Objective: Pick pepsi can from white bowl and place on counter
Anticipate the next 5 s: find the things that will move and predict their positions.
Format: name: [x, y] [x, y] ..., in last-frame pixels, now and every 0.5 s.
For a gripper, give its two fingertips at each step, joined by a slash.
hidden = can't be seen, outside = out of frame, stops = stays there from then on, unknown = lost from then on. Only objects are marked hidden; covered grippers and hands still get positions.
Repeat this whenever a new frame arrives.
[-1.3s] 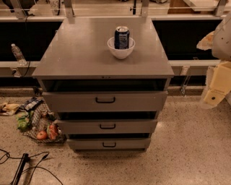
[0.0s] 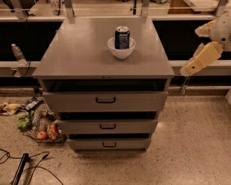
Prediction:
blue pepsi can: [122, 40] [122, 40] [122, 40] [122, 40] [122, 40] [122, 40] [122, 40] [122, 40] [123, 38] [113, 28] [104, 17]
robot gripper: [183, 73]/[196, 32] [162, 58]/[183, 26] [151, 48]/[174, 19] [142, 42]/[167, 16] [127, 33]/[147, 17] [115, 33]/[136, 22] [112, 35]/[128, 26] [112, 37]/[123, 30] [114, 37]/[120, 30] [104, 26]/[111, 20] [95, 15]/[102, 9]

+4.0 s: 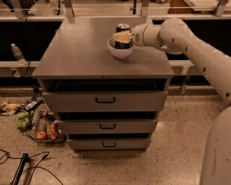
blue pepsi can: [123, 38] [113, 28] [104, 17] [91, 13] [83, 23] [80, 32] [80, 39] [80, 46] [80, 49] stops
robot gripper: [114, 37]/[120, 30] [104, 26]/[111, 20] [95, 15]/[102, 9] [82, 11]/[91, 4] [73, 22]/[84, 12] [70, 31]/[81, 21] [70, 38]/[81, 28] [69, 45]/[81, 35] [70, 48]/[82, 38] [70, 51]/[88, 36] [77, 46]/[105, 27]

